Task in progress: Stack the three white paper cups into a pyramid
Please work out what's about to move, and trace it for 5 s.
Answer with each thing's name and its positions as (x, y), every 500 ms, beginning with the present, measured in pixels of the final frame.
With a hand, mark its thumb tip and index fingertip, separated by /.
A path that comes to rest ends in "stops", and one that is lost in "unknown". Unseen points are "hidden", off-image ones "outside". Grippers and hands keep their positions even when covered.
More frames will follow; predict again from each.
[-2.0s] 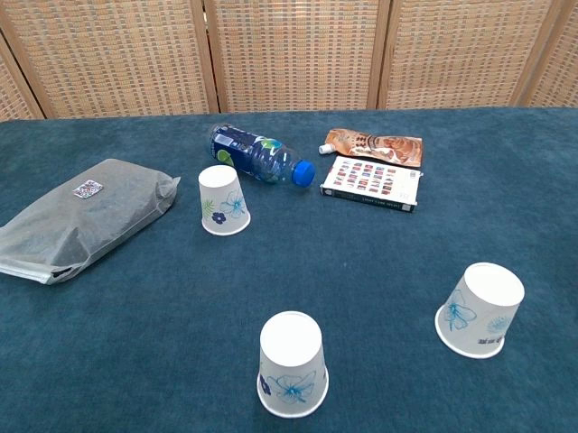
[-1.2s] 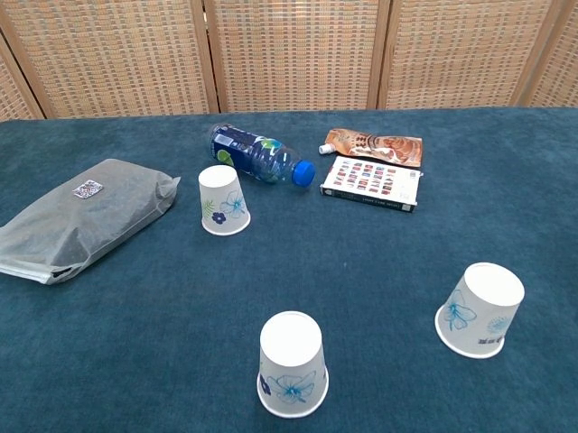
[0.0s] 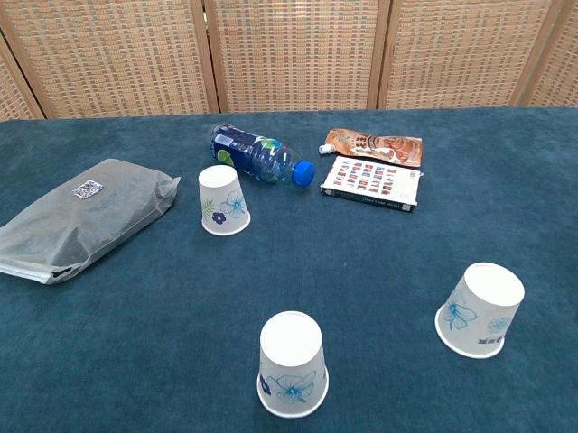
white floral paper cup: (223, 200) (223, 200) (223, 200) (223, 200) (223, 200) (226, 202) (190, 198) (173, 247) (178, 304) (182, 339) (191, 356)
left robot hand: outside (0, 144)/(40, 69) (87, 177)/(130, 112) (154, 187)/(194, 130) (197, 198)/(230, 152) (213, 207)/(237, 167) (172, 205)/(203, 167) (149, 255)/(191, 217) (148, 314)/(199, 272) (149, 350)/(205, 307) (160, 367)/(215, 326)

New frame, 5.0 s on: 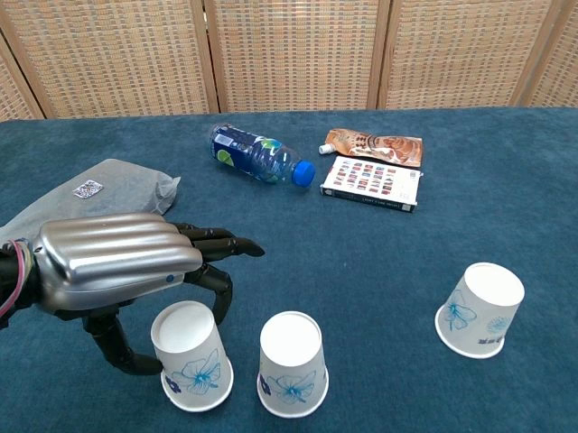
white floral paper cup: (191, 356) (201, 366) stops
white floral paper cup: (480, 310) (480, 310) (480, 310) (480, 310) (480, 310) (480, 310) (480, 310) (480, 311) (482, 310) (464, 282) (406, 254)
left robot hand: (160, 367)/(215, 326) (162, 370)/(246, 304) (130, 290)/(216, 200) (0, 212)/(65, 118) outside outside outside outside outside outside outside
right robot hand: outside outside outside outside outside (572, 297)/(539, 213) (541, 328)/(477, 244) (513, 325)/(458, 250) (506, 325)/(472, 273) (488, 296)/(455, 246) (431, 266)/(394, 216)

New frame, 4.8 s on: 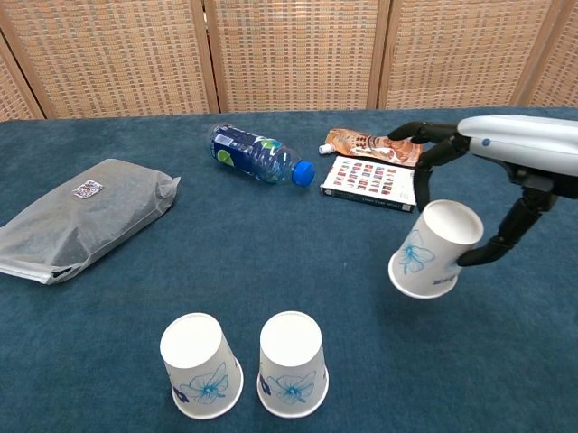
white floral paper cup: (434, 250) (363, 260) (328, 259) (293, 262) (264, 278) (248, 290) (241, 301) (242, 308) (245, 312) (250, 315) (251, 319)
right robot hand: (459, 262)/(424, 213) (388, 272)/(349, 221) (353, 272)/(310, 217) (318, 276)/(273, 217) (286, 293)/(243, 233) (271, 305)/(225, 243) (263, 319)/(217, 254) (264, 326)/(217, 261) (267, 329)/(221, 265) (269, 332)/(219, 267) (267, 337)/(214, 270)

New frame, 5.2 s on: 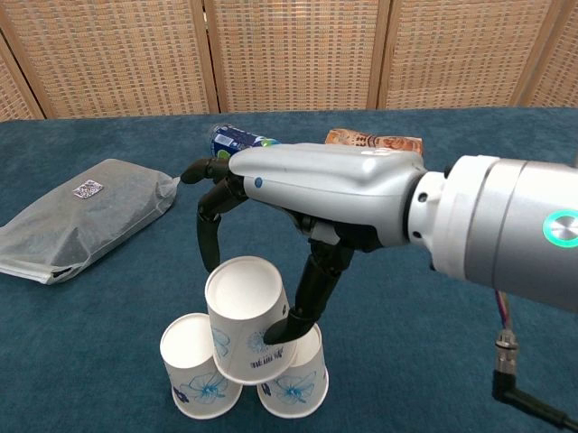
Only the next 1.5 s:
right robot hand: (265, 339)/(212, 271) (261, 344)/(190, 255) (314, 323)/(225, 218) (433, 256)/(359, 158)

